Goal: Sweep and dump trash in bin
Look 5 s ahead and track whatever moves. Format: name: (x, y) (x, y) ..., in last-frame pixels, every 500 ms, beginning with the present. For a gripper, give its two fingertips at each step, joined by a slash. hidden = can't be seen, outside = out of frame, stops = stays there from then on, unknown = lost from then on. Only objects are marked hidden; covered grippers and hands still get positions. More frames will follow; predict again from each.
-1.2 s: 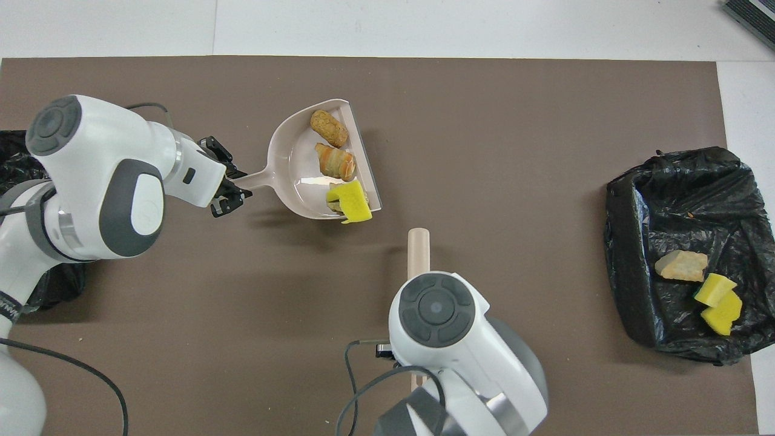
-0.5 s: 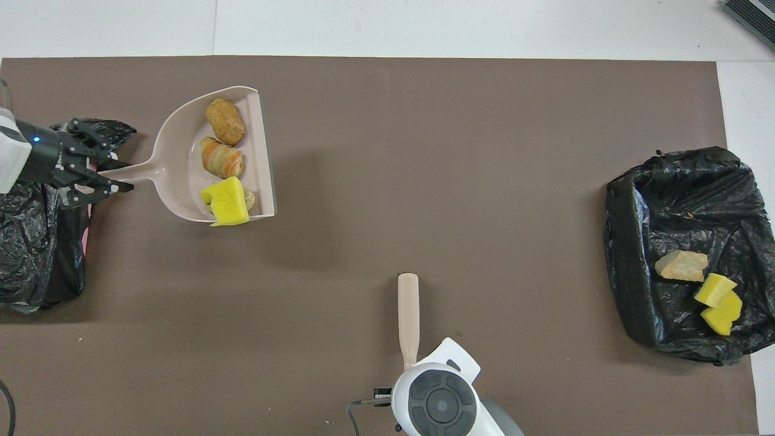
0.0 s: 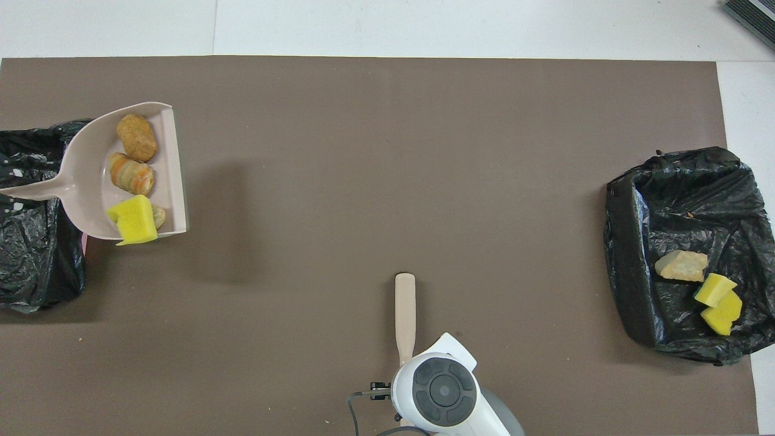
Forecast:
beige dustpan: (114, 173) (37, 212) (0, 235) hidden hidden hidden hidden (42, 184) (148, 188) (286, 181) (367, 185)
brown oval bread piece: (137, 137) (59, 173) (5, 193) hidden (15, 171) (31, 168) (31, 168) hidden hidden hidden (31, 168)
striped bread roll: (131, 174) (51, 210) (0, 230) hidden (0, 206) hidden hidden hidden hidden hidden hidden
yellow sponge piece: (133, 220) (49, 264) (0, 286) hidden (5, 238) (17, 220) (17, 220) hidden (17, 220) hidden (17, 220)
small pale food scrap: (154, 216) (66, 256) (5, 277) hidden hidden (4, 191) (4, 191) hidden hidden hidden (4, 191)
robot's left gripper: (7, 206)/(6, 188) outside outside outside outside outside outside outside (107, 223)/(94, 207) (259, 225)/(243, 215) (363, 230)/(347, 226)
robot's right gripper: (426, 384)/(393, 385) (465, 304)/(417, 301) (506, 250)/(456, 246) (583, 210)/(529, 201) (692, 197)/(626, 192) outside/(706, 208) outside/(710, 209) stops

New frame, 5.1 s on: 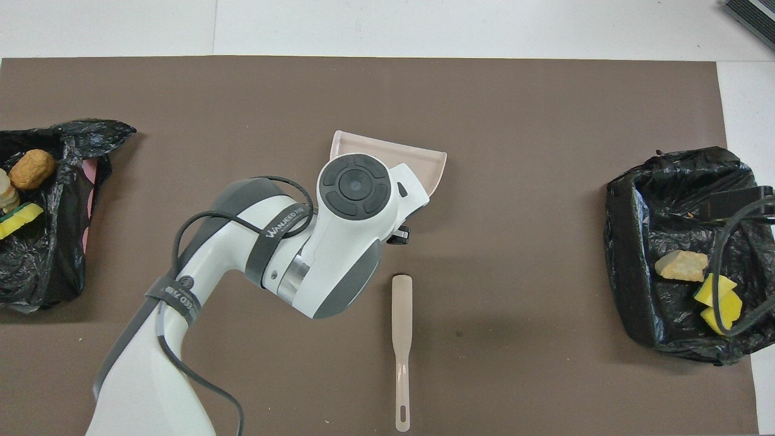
beige dustpan: (383, 185) (409, 190) stops
robot's left gripper: (375, 234)/(359, 230) (411, 239)/(391, 237) (367, 197)/(319, 191) (271, 158)/(222, 155) (188, 145)/(135, 142) (125, 152)/(70, 152) (87, 170)/(26, 171) (58, 197)/outside (55, 207)/outside (64, 206)/outside (70, 203)/(3, 204)

